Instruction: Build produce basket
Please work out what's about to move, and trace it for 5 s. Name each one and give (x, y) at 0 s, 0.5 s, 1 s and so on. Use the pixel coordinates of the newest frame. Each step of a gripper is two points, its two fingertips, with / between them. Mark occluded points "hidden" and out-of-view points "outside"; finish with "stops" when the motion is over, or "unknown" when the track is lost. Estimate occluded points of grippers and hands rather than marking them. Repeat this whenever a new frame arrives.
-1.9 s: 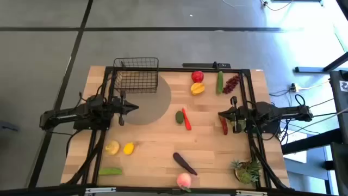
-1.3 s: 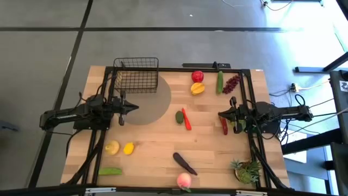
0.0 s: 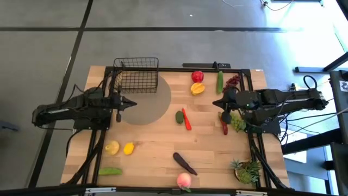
robot's left gripper: (137, 104)/(137, 104) (143, 101)/(143, 101) stops
robot's right gripper: (212, 104)/(212, 103) (208, 102)/(210, 96) (200, 91)/(201, 87) (196, 90)/(197, 85) (196, 87)/(196, 83) stops

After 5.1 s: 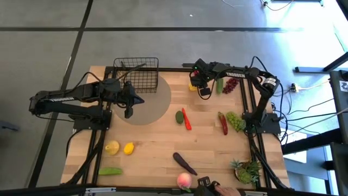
yellow star fruit: (195, 85) (195, 85) (181, 75) (168, 66) (162, 62) (160, 62) (158, 62) stops
robot's left gripper: (145, 101)/(145, 101) (145, 101)/(145, 101) (144, 101)/(144, 101) (143, 97)/(143, 97) (145, 91)/(145, 91) (143, 80)/(143, 82) (146, 68)/(149, 71) (148, 62)/(150, 64) (149, 60)/(151, 62) (152, 61)/(152, 62) (152, 61)/(152, 61)
robot's right gripper: (197, 86)/(196, 82) (195, 85)/(195, 85) (182, 74)/(182, 74) (168, 62)/(168, 62) (162, 64)/(162, 64) (162, 64)/(162, 64) (160, 62)/(160, 62) stops

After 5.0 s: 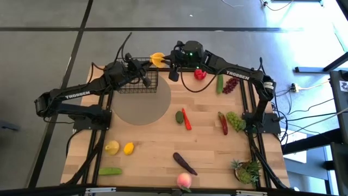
yellow star fruit: (158, 60) (153, 61) (136, 63) (125, 70) (126, 75) (128, 76) (128, 78) (127, 79) stops
robot's left gripper: (152, 61)/(152, 61) (149, 61)/(149, 61) (131, 66)/(131, 66) (124, 73)/(124, 73) (125, 75)/(125, 75) (126, 75)/(127, 75) (124, 75)/(127, 76) (124, 71)/(126, 72) (126, 70)/(129, 72) (130, 88)/(132, 90) (118, 114)/(118, 116)
robot's right gripper: (160, 63)/(161, 60) (162, 60)/(163, 56) (164, 55)/(166, 51) (165, 56)/(166, 51) (165, 56)/(166, 52) (165, 56)/(166, 52) (165, 56)/(166, 52) (169, 54)/(171, 50) (174, 56)/(176, 51) (175, 58)/(177, 54) (176, 59)/(177, 54)

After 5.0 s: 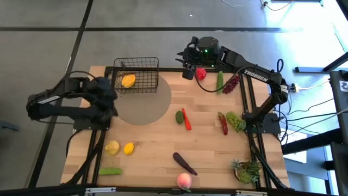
robot's left gripper: (118, 114)/(118, 116) (107, 134)/(107, 136) (111, 147)/(111, 150) (108, 148)/(108, 152) (109, 145)/(109, 148) (110, 146)/(110, 150) (107, 148)/(107, 152) (109, 147)/(110, 150) stops

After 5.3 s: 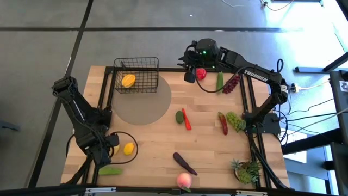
pale yellow pear: (112, 148) (112, 148) (112, 148) (113, 141) (114, 132) (120, 112) (125, 89) (135, 71) (141, 71) (141, 76) (141, 75)
robot's left gripper: (108, 148)/(108, 148) (109, 147)/(109, 148) (109, 148)/(109, 148) (112, 144)/(112, 144) (111, 132)/(111, 132) (117, 110)/(117, 110) (122, 84)/(122, 84) (137, 63)/(137, 63) (143, 65)/(143, 65) (140, 70)/(140, 70) (140, 71)/(140, 71)

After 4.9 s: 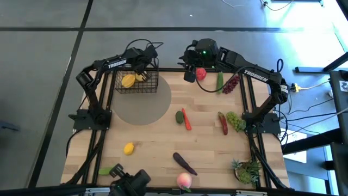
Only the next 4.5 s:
robot's left gripper: (140, 70)/(140, 70) (140, 70)/(140, 70) (139, 69)/(141, 71) (136, 64)/(138, 66) (141, 70)/(143, 72) (142, 78)/(144, 80) stops
robot's right gripper: (178, 63)/(179, 58) (178, 63)/(179, 58) (178, 63)/(179, 58) (185, 61)/(186, 56) (194, 72)/(195, 68) (198, 77)/(201, 76) (205, 85)/(207, 83) (205, 82)/(208, 80) (200, 91)/(202, 89) (199, 90)/(204, 87)

